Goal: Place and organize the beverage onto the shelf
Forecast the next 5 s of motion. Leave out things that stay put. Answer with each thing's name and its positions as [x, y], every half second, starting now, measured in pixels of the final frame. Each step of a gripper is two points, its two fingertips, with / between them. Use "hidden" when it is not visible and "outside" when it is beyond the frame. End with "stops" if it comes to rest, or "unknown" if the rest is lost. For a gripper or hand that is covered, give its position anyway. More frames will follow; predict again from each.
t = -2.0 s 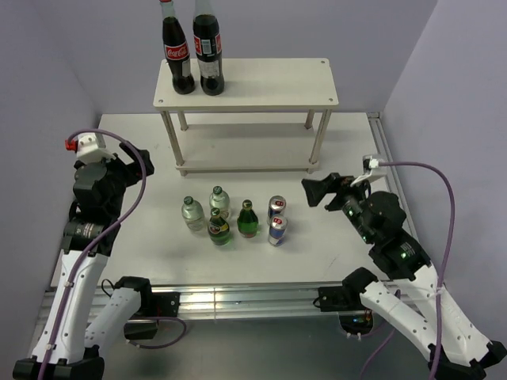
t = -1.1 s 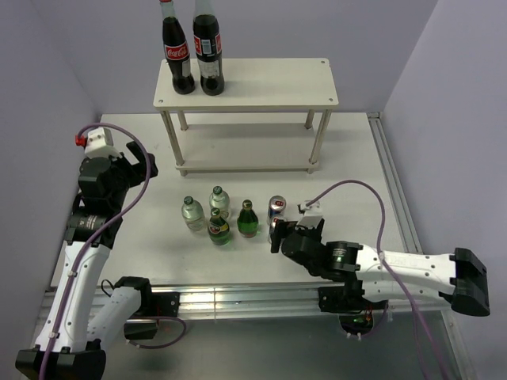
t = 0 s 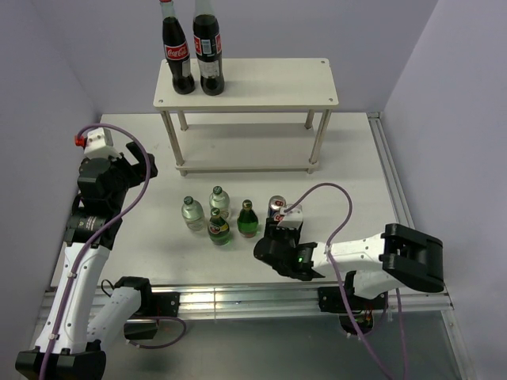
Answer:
Red Bull can: [278, 229] [294, 185] [280, 121] [268, 68] stops
Red Bull can: [276, 212] [276, 212] [276, 212] [276, 212] [276, 212] [276, 212] [276, 212] [276, 212] [276, 212] [277, 210] [288, 178]
robot's right gripper: [269, 224]/[286, 224] [274, 179]/[295, 180] [265, 58]/[289, 60] [256, 66]/[276, 63] [254, 67]/[273, 64] [250, 75]/[281, 71] [263, 86]/[295, 84] [265, 197]/[293, 190] [267, 220]/[294, 217] [267, 210]/[291, 210] [275, 199]/[292, 200]

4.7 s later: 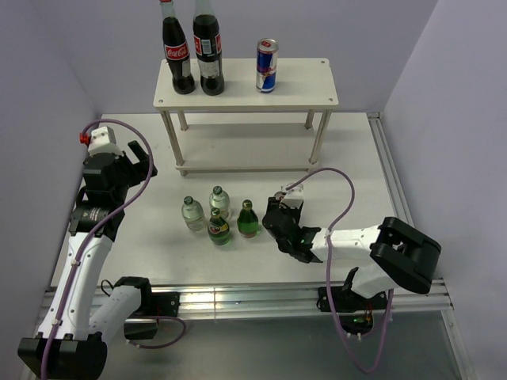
Red Bull can: [279, 208] [297, 151] [307, 85] [302, 64] [300, 60] stops
green glass bottle: [247, 220] [247, 220] [247, 220] [247, 220] [247, 220] [247, 220] [247, 220] [247, 220] [247, 220] [249, 220] [258, 206]
robot's right gripper: [271, 205]/[287, 206] [276, 157]/[295, 159] [301, 71]/[322, 74] [289, 60]/[309, 62] [287, 59]/[310, 63] [285, 78]/[315, 82] [266, 156]/[297, 155] [241, 228]/[267, 220] [234, 225]/[259, 219] [237, 216]/[257, 213] [249, 212]/[270, 209]

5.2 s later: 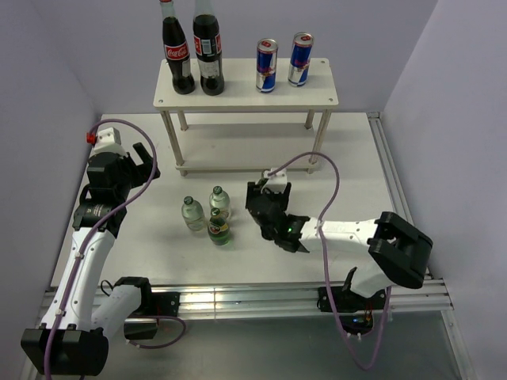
green glass bottle: [265, 195] [280, 152] [290, 139] stops
robot's right gripper: [253, 188]/[275, 188] [273, 150]/[293, 153] [282, 140]/[301, 144] [282, 134]/[301, 138] [280, 133]/[304, 139] [281, 142]/[305, 146] [265, 160]/[292, 161] [233, 233]/[259, 221] [210, 258]/[235, 242] [203, 233]/[229, 223] [206, 226]/[227, 219]

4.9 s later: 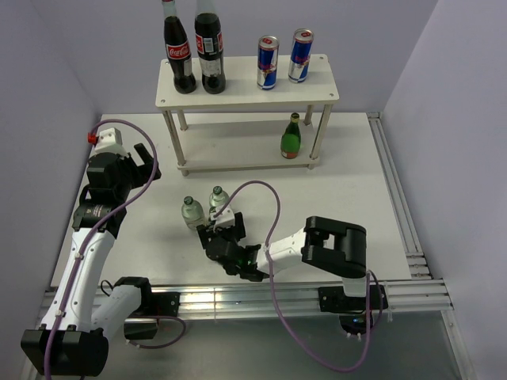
green glass bottle: [217, 226] [223, 228] [252, 208] [266, 170] [264, 145] [271, 139] stops
robot's right gripper: [205, 226]/[229, 218] [211, 226]/[232, 220] [242, 215]/[264, 211] [258, 167]/[279, 168] [257, 144]/[277, 145] [264, 138]/[283, 140] [260, 135]/[284, 137] [260, 141]/[286, 144] [231, 190]/[259, 186] [216, 227]/[241, 218] [210, 205]/[235, 199]

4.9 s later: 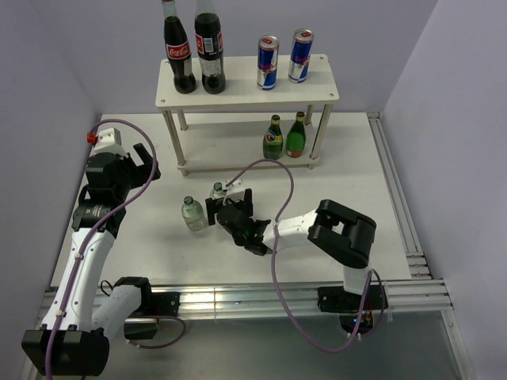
clear bottle with green cap: [220, 201] [224, 196] [236, 197] [245, 199] [251, 201] [258, 204] [266, 206] [272, 208] [271, 207] [269, 206] [267, 204]
clear bottle with green cap: [193, 215] [193, 215] [193, 215] [193, 215] [193, 215] [195, 208] [198, 199] [206, 183] [204, 156] [204, 149] [203, 143]
robot's left gripper: [128, 170]/[156, 161] [132, 169]/[159, 161] [170, 186]/[199, 180] [179, 215]/[206, 208] [185, 220]/[211, 212] [184, 212]/[209, 203] [189, 204]/[207, 198] [196, 187]/[215, 184] [194, 163]/[212, 159] [193, 158]/[211, 155] [192, 149]/[211, 145]
robot's right gripper: [211, 206]/[236, 200] [213, 198]/[232, 193] [225, 198]/[244, 194] [234, 201]/[253, 198] [240, 204]/[260, 201] [247, 206]/[267, 204] [252, 208]/[271, 206] [259, 209]/[279, 209] [258, 208]/[277, 209] [256, 207]/[275, 207] [254, 205]/[273, 206]

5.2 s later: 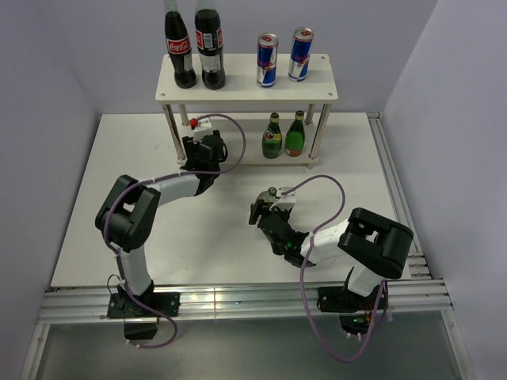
clear bottle with green cap: [266, 203] [265, 203] [265, 203] [266, 205] [253, 195] [231, 163] [224, 145] [222, 138] [223, 135] stops
robot's left gripper: [194, 147]/[212, 143] [191, 139]/[209, 135] [190, 138]/[211, 132] [192, 143]/[216, 136] [184, 167]/[211, 158] [150, 202]/[177, 191] [146, 205]/[173, 193] [145, 205]/[171, 192] stops
robot's right gripper: [253, 205]/[272, 206] [251, 204]/[270, 205] [251, 204]/[270, 205] [252, 206]/[271, 207] [245, 205]/[265, 202] [217, 162]/[238, 159] [216, 150]/[235, 147] [213, 144]/[232, 141] [215, 139]/[234, 138] stops

